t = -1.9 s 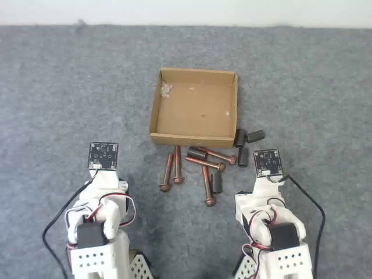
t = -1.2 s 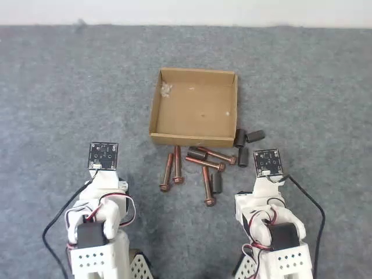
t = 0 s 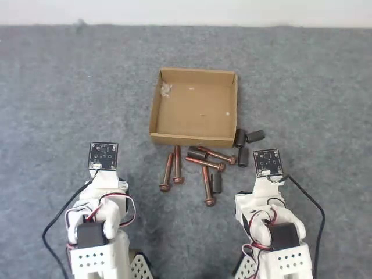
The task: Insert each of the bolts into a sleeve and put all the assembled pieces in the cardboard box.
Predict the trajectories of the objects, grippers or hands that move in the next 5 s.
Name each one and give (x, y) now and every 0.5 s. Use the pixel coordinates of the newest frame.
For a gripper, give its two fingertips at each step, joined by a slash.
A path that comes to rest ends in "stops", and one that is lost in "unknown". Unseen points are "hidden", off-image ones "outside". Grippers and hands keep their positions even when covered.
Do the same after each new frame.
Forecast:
left gripper: (115, 178)/(119, 178) (115, 178)/(119, 178) (123, 176)/(127, 176) (121, 167)/(125, 167) (119, 158)/(123, 158) (120, 156)/(124, 156) (120, 156)/(124, 156) (120, 156)/(124, 156) (120, 156)/(128, 154) (120, 156)/(133, 154) (120, 156)/(134, 154)
right gripper: (254, 189)/(258, 188) (254, 189)/(258, 188) (254, 189)/(258, 188) (256, 180)/(260, 179) (258, 170)/(262, 169) (261, 160)/(265, 159) (267, 143)/(271, 140) (263, 143)/(268, 132) (257, 142)/(260, 126) (255, 140)/(257, 123) (255, 141)/(255, 126)

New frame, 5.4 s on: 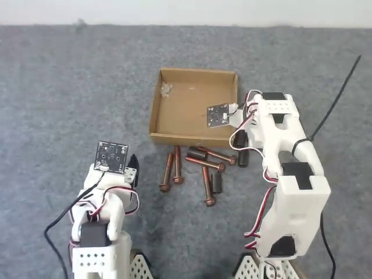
copper flange bolt: (167, 173) (167, 173) (167, 173) (167, 173) (167, 173) (167, 173) (167, 173) (166, 173) (156, 170) (145, 166) (145, 166)
copper flange bolt: (178, 166) (178, 166) (178, 166) (178, 166) (178, 166) (178, 166) (178, 166) (176, 166) (167, 164) (158, 163) (159, 163)
left gripper: (120, 156)/(134, 154) (120, 156)/(134, 154) (120, 156)/(134, 154) (120, 156)/(134, 154) (119, 154)/(133, 152) (116, 144)/(133, 143) (148, 148)/(164, 149) (161, 163)/(174, 165) (152, 163)/(166, 164) (143, 159)/(156, 161) (142, 158)/(153, 163)
right gripper: (256, 142)/(254, 130) (257, 135)/(260, 126) (264, 131)/(273, 127) (271, 145)/(282, 145) (275, 157)/(286, 159) (278, 158)/(289, 160) stops

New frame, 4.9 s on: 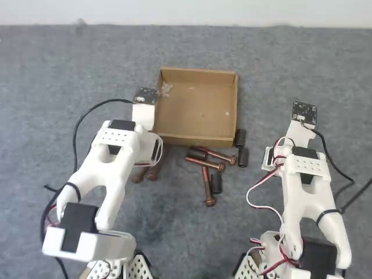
copper flange bolt: (145, 166) (145, 166) (144, 166) hidden hidden (133, 158) (133, 158) (132, 155) (131, 149) (129, 142) (129, 142)
left gripper: (142, 157)/(154, 162) (141, 161)/(151, 166) (138, 165)/(146, 171) (125, 160)/(131, 168) (118, 155)/(124, 164) (119, 155)/(128, 161) (118, 160)/(130, 159) (114, 160)/(126, 154) (115, 149)/(127, 143) (117, 138)/(127, 132) (120, 133)/(131, 124)

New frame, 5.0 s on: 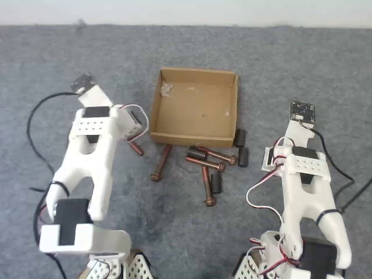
black cylindrical sleeve: hidden hidden hidden hidden hidden hidden hidden hidden (212, 130) (201, 115) (192, 146)
copper flange bolt: (129, 142) (129, 142) (128, 142) (128, 144) (127, 145) (125, 146) (124, 138) stops
left gripper: (120, 133)/(131, 124) (118, 139)/(127, 132) (117, 138)/(125, 132) (117, 141)/(124, 135) (117, 143)/(125, 137) (119, 141)/(127, 138) (119, 130)/(127, 129) stops
right gripper: (279, 159)/(289, 162) (279, 159)/(289, 162) (279, 159)/(289, 162) (279, 159)/(289, 162) (279, 159)/(289, 162) (279, 159)/(289, 162) (280, 158)/(290, 161) (244, 145)/(255, 144) (205, 130)/(218, 126) (194, 114)/(208, 111) (185, 145)/(198, 141)

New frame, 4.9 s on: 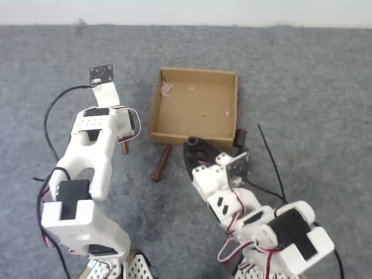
black cylindrical sleeve: (193, 144) (188, 151) (184, 158) (183, 160) (184, 160) (184, 160) (187, 159) (197, 157) (199, 156) stops
copper flange bolt: (123, 136) (127, 134) (131, 132) (132, 121) (136, 110) (162, 123) (182, 131) (195, 131) stops
left gripper: (118, 128)/(127, 127) (122, 125)/(131, 124) (126, 123)/(135, 122) (127, 114)/(136, 113) (132, 105)/(141, 105) (157, 117)/(166, 118) (178, 124)/(187, 127) (191, 124)/(200, 128) (194, 124)/(202, 127) (193, 120)/(202, 124) (191, 123)/(201, 126)
right gripper: (186, 144)/(199, 139) (182, 150)/(194, 146) (177, 157)/(190, 152) (176, 160)/(188, 155) (177, 159)/(189, 155) (177, 159)/(189, 155) (181, 158)/(193, 154) (191, 156)/(203, 152) (192, 155)/(205, 151) stops

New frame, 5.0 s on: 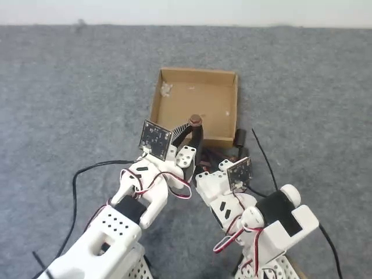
black cylindrical sleeve: (198, 153) (198, 153) (198, 153) (199, 152) (199, 151) (200, 151) (200, 150) (200, 150) (203, 147) (205, 145) (217, 140)
copper flange bolt: (195, 130) (195, 130) (196, 130) (199, 133) (198, 139) (199, 143) (199, 146) (200, 150) (203, 148) (205, 145) (217, 141)
left gripper: (191, 123)/(201, 126) (190, 123)/(199, 126) (191, 124)/(200, 126) (195, 126)/(204, 129) (194, 132)/(203, 136) (181, 131)/(200, 135) (166, 127)/(195, 133) (151, 123)/(191, 131) (123, 131)/(163, 127) (112, 135)/(116, 135) (123, 153)/(127, 153)
right gripper: (192, 152)/(205, 148) (192, 152)/(205, 148) (193, 152)/(205, 148) (193, 151)/(206, 147) (193, 151)/(206, 147) (193, 150)/(206, 146) (193, 150)/(206, 145) (194, 149)/(206, 145) (196, 146)/(209, 142) (198, 144)/(212, 139) (210, 138)/(224, 135)

